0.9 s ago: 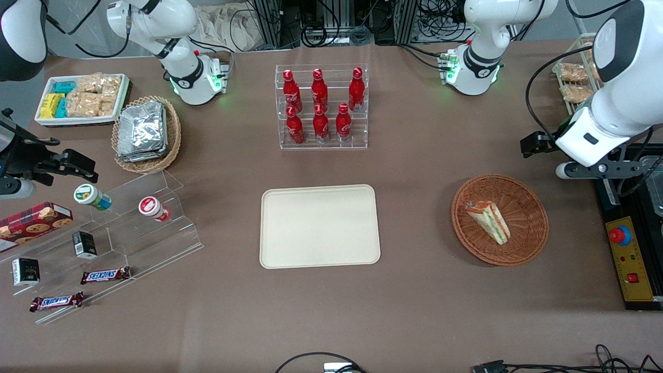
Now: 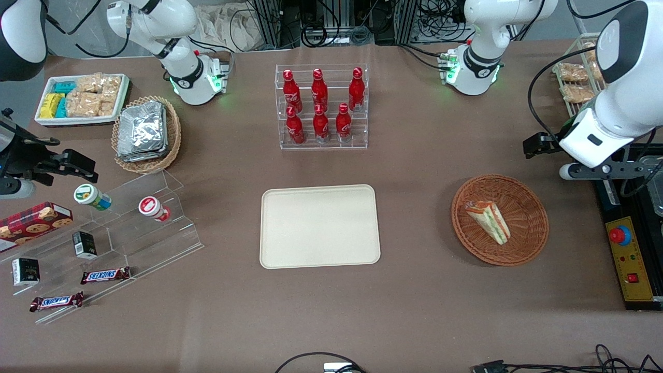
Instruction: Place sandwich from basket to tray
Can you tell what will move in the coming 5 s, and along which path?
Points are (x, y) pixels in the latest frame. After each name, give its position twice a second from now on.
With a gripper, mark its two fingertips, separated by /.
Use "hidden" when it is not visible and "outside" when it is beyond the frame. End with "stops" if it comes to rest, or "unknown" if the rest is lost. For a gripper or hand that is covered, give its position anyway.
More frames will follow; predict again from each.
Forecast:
wrapped triangular sandwich: (489, 221) (489, 221) (489, 221) (489, 221) (489, 221) (489, 221) (489, 221) (460, 221) (432, 221) (397, 218) (368, 221)
gripper: (528, 155)/(568, 154) (529, 178)/(567, 174) (514, 210)/(542, 193) (494, 226)/(515, 205) (484, 231)/(503, 210) (475, 232)/(493, 212) (475, 226)/(484, 217) (485, 213)/(491, 211) (437, 207)/(444, 207) (387, 211)/(393, 212) (357, 216)/(363, 217)

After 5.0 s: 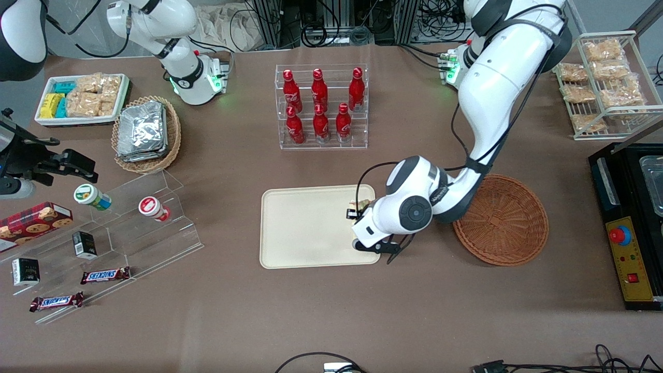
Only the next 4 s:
gripper: (355, 216)/(361, 217) (359, 220)/(364, 220) (354, 221)/(374, 223) (395, 218)/(427, 219) (488, 170)/(530, 171) (511, 161)/(553, 160) (516, 151)/(557, 151) (522, 151)/(562, 150) (522, 152)/(564, 152)

